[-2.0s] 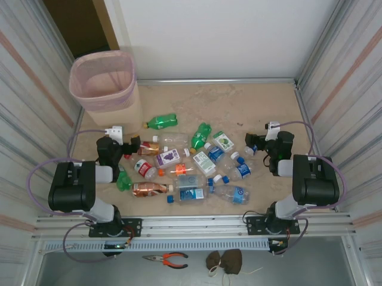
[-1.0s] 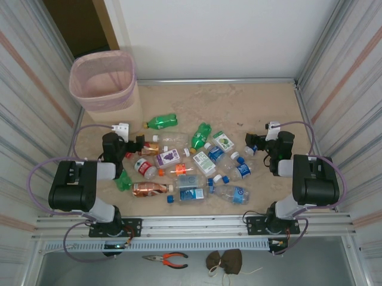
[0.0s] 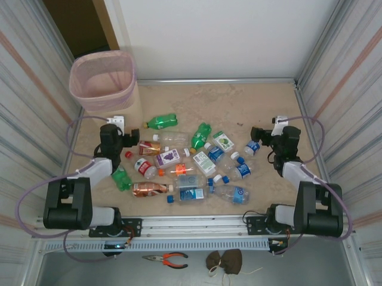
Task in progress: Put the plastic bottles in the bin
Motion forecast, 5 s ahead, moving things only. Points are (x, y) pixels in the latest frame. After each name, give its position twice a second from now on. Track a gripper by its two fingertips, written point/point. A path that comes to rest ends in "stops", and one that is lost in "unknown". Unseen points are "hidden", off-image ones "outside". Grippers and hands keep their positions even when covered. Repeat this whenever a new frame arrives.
green soda bottle: (120, 176) (120, 176) (120, 176) (120, 176) (120, 175) (119, 173) (106, 136) (104, 83) hidden hidden hidden
robot's left gripper: (114, 129)/(135, 130) (108, 141)/(129, 136) (102, 165)/(121, 152) (113, 184)/(128, 170) (117, 180)/(127, 170) (116, 176)/(124, 167) (103, 140)/(113, 133) (100, 86)/(113, 83) (109, 68)/(121, 67) (118, 89)/(128, 88) (116, 107)/(126, 107)
robot's right gripper: (255, 127)/(275, 127) (254, 129)/(273, 133) (247, 136)/(265, 138) (245, 134)/(264, 136) (245, 135)/(263, 137) (245, 133)/(264, 134) (247, 131)/(266, 133) (250, 130)/(270, 131) stops

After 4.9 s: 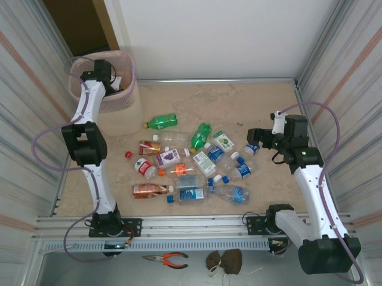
robot's left gripper: (116, 105)/(126, 105) (113, 112)/(124, 112) (108, 111)/(124, 113) (101, 92)/(119, 93) (94, 84)/(114, 83) (103, 128)/(119, 120) (122, 177)/(130, 160) (134, 201)/(138, 181) (140, 206)/(142, 186) (141, 204)/(143, 187) (141, 199)/(143, 185)
robot's right gripper: (251, 133)/(272, 133) (250, 133)/(271, 133) (249, 133)/(270, 133) (249, 133)/(271, 133) (250, 132)/(271, 132) (248, 133)/(269, 132) (243, 135)/(264, 133) (243, 135)/(265, 131) stops

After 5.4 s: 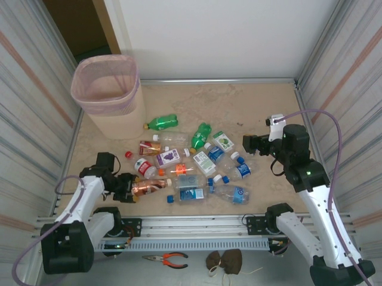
brown coffee bottle: (150, 187) (143, 163) (136, 139) (127, 111) (118, 83) (116, 78) (119, 88) (124, 89) hidden hidden hidden
robot's left gripper: (138, 197)/(140, 184) (130, 179)/(134, 167) (119, 136)/(127, 129) (99, 89)/(111, 85) (93, 60)/(106, 57) (101, 70)/(112, 66) (113, 85)/(123, 80) (115, 94)/(127, 87) (110, 83)/(122, 77) (97, 67)/(112, 62) (109, 101)/(123, 97)

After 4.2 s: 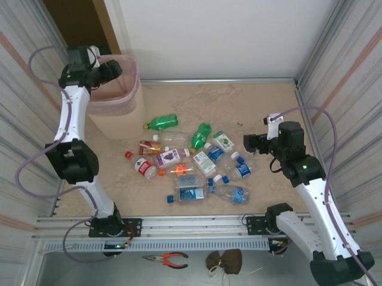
red-label water bottle: (143, 166) (143, 166) (143, 166) (143, 166) (143, 166) (143, 166) (142, 166) (141, 167) (138, 165) (134, 155) (126, 139)
robot's left gripper: (105, 75)/(118, 69) (98, 76)/(113, 71) (114, 119)/(128, 115) (118, 151)/(130, 143) (120, 157)/(130, 148) (124, 158)/(132, 149) (128, 157)/(133, 150) (129, 155)/(132, 151) (124, 149)/(128, 145) (119, 131)/(123, 129) (111, 111)/(116, 110)
robot's right gripper: (248, 135)/(271, 131) (246, 138)/(269, 133) (244, 141)/(267, 136) (243, 145)/(266, 139) (246, 148)/(269, 142) (250, 157)/(273, 149) (248, 159)/(270, 150) (241, 167)/(260, 152) (239, 172)/(256, 155) stops

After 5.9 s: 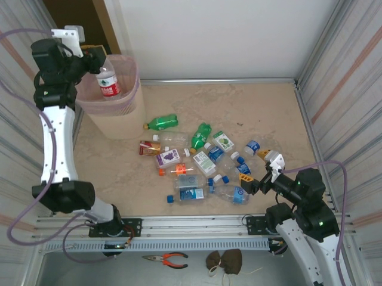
red-label water bottle: (107, 80) (114, 82) (119, 93) hidden hidden hidden hidden hidden hidden hidden hidden
robot's left gripper: (95, 48)/(102, 48) (106, 55)/(111, 55) (123, 81)/(128, 81) (127, 97)/(135, 96) (125, 95)/(137, 94) (121, 85)/(133, 83) (114, 68)/(128, 68) (127, 81)/(141, 85) (155, 108)/(168, 116) (181, 135)/(191, 144) (184, 165)/(188, 178)

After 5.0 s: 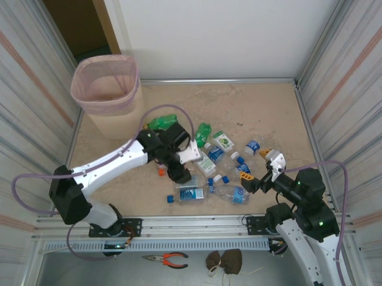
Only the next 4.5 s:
blue-label water bottle: (189, 195) (189, 195) (189, 195) (189, 195) (189, 195) (186, 191) (181, 160) (157, 109) (133, 73) (119, 70)
robot's left gripper: (184, 166)/(188, 179) (180, 189)/(180, 204) (184, 187)/(185, 202) (185, 189)/(186, 203) (187, 192)/(187, 204) (186, 190)/(186, 200) (180, 160)/(183, 171) (152, 101)/(162, 108) (126, 67)/(137, 72) (101, 71)/(112, 75)
robot's right gripper: (241, 170)/(259, 153) (241, 170)/(259, 153) (241, 170)/(259, 153) (241, 170)/(259, 153) (241, 170)/(259, 153) (241, 170)/(259, 153) (236, 164)/(253, 148) (224, 149)/(238, 135) (208, 145)/(222, 131) (195, 143)/(210, 129)

